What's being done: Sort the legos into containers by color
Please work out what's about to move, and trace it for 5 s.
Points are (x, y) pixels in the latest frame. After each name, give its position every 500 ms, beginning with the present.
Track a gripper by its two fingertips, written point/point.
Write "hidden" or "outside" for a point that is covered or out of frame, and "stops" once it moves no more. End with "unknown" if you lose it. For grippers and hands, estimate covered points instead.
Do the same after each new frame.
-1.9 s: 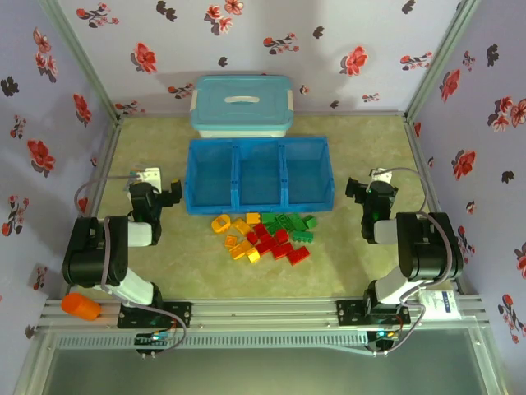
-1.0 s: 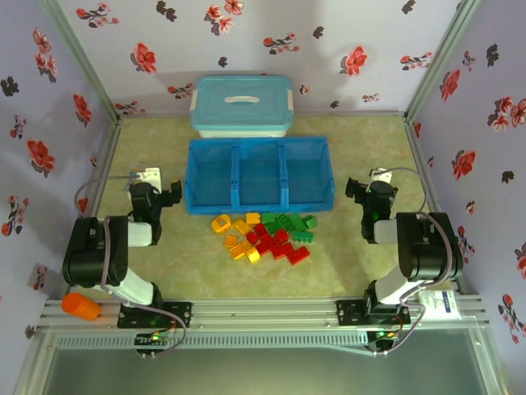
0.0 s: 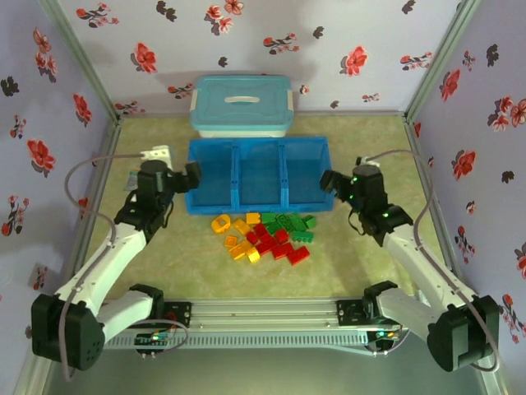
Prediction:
robot's left gripper: (161, 168)/(192, 163) (205, 220)/(227, 220) (207, 224)/(228, 225) (210, 223)/(229, 224) (214, 226)/(230, 227) (217, 227)/(229, 228) (210, 227)/(223, 228) (205, 194)/(218, 193) (197, 184)/(219, 182) (193, 200)/(214, 197) (191, 210)/(211, 207)
robot's right gripper: (330, 174)/(357, 184) (313, 210)/(336, 215) (307, 213)/(329, 217) (301, 217)/(322, 221) (301, 217)/(321, 220) (301, 215)/(321, 219) (301, 212)/(321, 215) (296, 212)/(316, 215) (287, 225)/(307, 225) (274, 234)/(292, 231) (275, 236)/(288, 233)

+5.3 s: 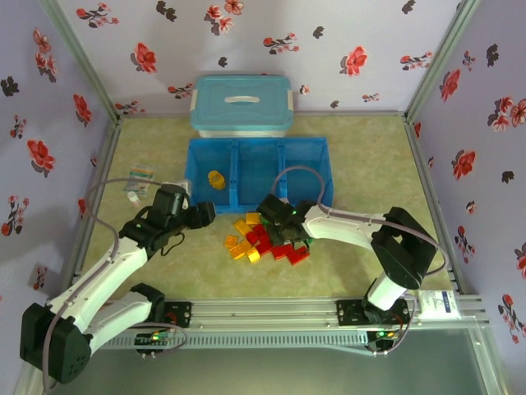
robot's left gripper: (190, 212)/(210, 208) (190, 214)/(210, 210) (193, 214)/(212, 212) (206, 218)/(224, 219) (232, 236)/(251, 243) (273, 229)/(293, 239) (291, 233)/(314, 242) (288, 234)/(312, 242) (292, 233)/(316, 240) (294, 236)/(311, 242) (290, 232)/(308, 238)
robot's right gripper: (276, 237)/(288, 234) (278, 237)/(290, 234) (282, 232)/(289, 230) (299, 191)/(307, 190) (296, 171)/(324, 171) (307, 180)/(337, 183) (339, 191)/(369, 201) (346, 202)/(377, 214) (348, 205)/(377, 218) stops

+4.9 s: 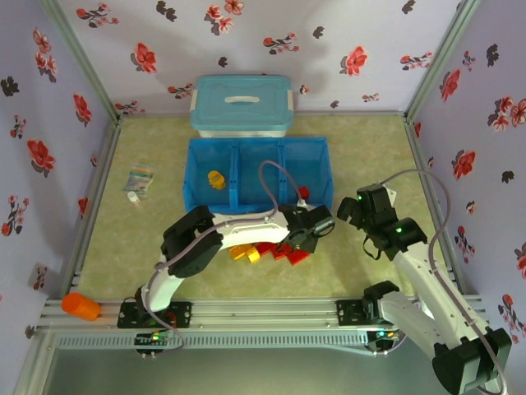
robot's left gripper: (291, 236)/(308, 242) (267, 194)/(286, 198) (246, 174)/(271, 176) (236, 181)/(261, 183) (215, 203)/(238, 204) (210, 205)/(232, 206) (212, 204)/(233, 205) (214, 204)/(234, 205) (212, 207)/(233, 207) (208, 206)/(228, 207) (203, 206)/(223, 207)
robot's right gripper: (349, 207)/(378, 220) (346, 208)/(376, 220) (327, 219)/(355, 227) (309, 227)/(323, 229) (287, 218)/(294, 219) (284, 221)/(290, 222) (301, 232)/(318, 235) (293, 237)/(317, 236) (293, 239)/(313, 238) (295, 242)/(305, 240) (285, 225)/(293, 223)

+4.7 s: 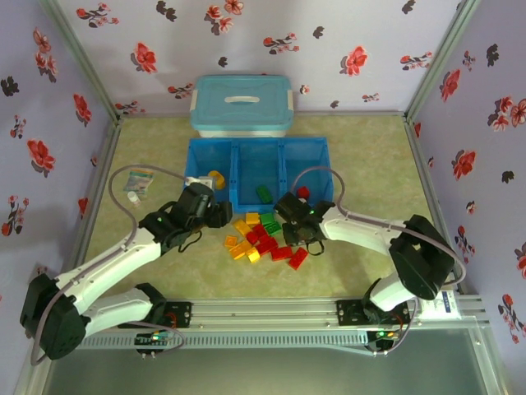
small orange-yellow brick: (231, 241) (231, 241) (231, 241) hidden hidden hidden hidden hidden hidden (204, 202) (204, 202)
robot's left gripper: (207, 206)/(227, 206) (197, 210)/(217, 211) (200, 234)/(219, 234) (213, 243)/(231, 244) (223, 238)/(239, 239) (224, 239)/(237, 240) (220, 234)/(229, 234) (205, 177)/(217, 175) (200, 182)/(224, 181) (225, 237)/(246, 244) (234, 243)/(249, 252)
robot's right gripper: (292, 237)/(301, 236) (271, 204)/(280, 203) (249, 180)/(276, 177) (268, 197)/(294, 194) (273, 203)/(298, 202) (276, 207)/(300, 206) (276, 209)/(300, 208) (270, 217)/(293, 216) (273, 220)/(299, 219) stops

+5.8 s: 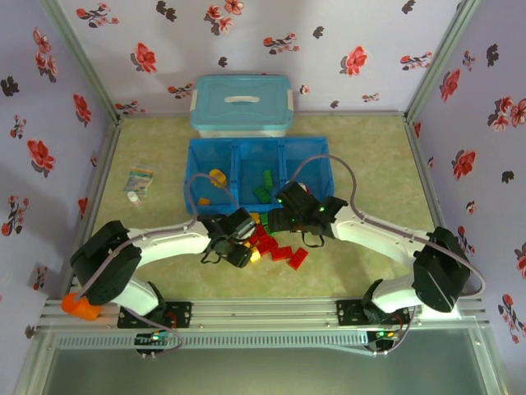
small orange-yellow brick: (204, 202) hidden hidden (215, 196) stops
long yellow brick: (240, 249) (222, 225) (203, 198) hidden hidden (203, 181) stops
robot's left gripper: (231, 249)/(244, 257) (233, 248)/(239, 252) (210, 212)/(217, 213) (190, 181)/(213, 179) (190, 182)/(210, 180) (187, 202)/(208, 200) (185, 204)/(205, 201) (183, 204)/(203, 202) (183, 207)/(203, 204) (184, 206)/(202, 203) (177, 212)/(195, 208)
robot's right gripper: (275, 221)/(298, 219) (275, 220)/(298, 219) (274, 221)/(296, 220) (270, 227)/(292, 225) (259, 242)/(279, 237) (244, 257)/(262, 249) (243, 258)/(259, 250) (238, 260)/(254, 251) (239, 259)/(254, 250) (241, 256)/(248, 251) (219, 200)/(227, 196)

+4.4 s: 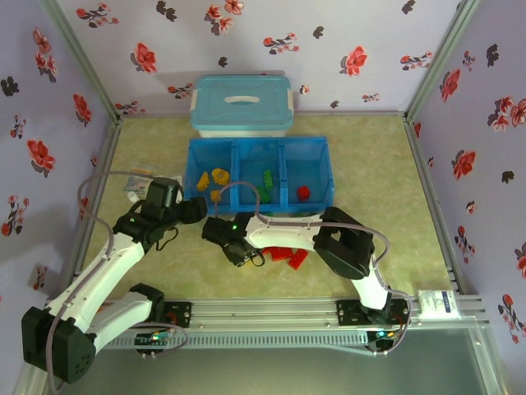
square yellow brick: (249, 258) hidden (214, 193) (202, 200) stops
robot's left gripper: (184, 206)/(202, 204) (178, 208)/(196, 205) (181, 222)/(199, 219) (215, 232)/(235, 234) (250, 237)/(267, 243) (249, 232)/(265, 237) (247, 232)/(263, 237) (245, 235)/(260, 240) (246, 236)/(260, 241) stops
robot's right gripper: (242, 257)/(250, 252) (223, 211)/(231, 208) (204, 181)/(227, 172) (235, 179)/(265, 168) (279, 201)/(311, 195) (282, 205)/(314, 201) (283, 206)/(314, 202) (288, 207)/(319, 204) (291, 208)/(322, 206) stops

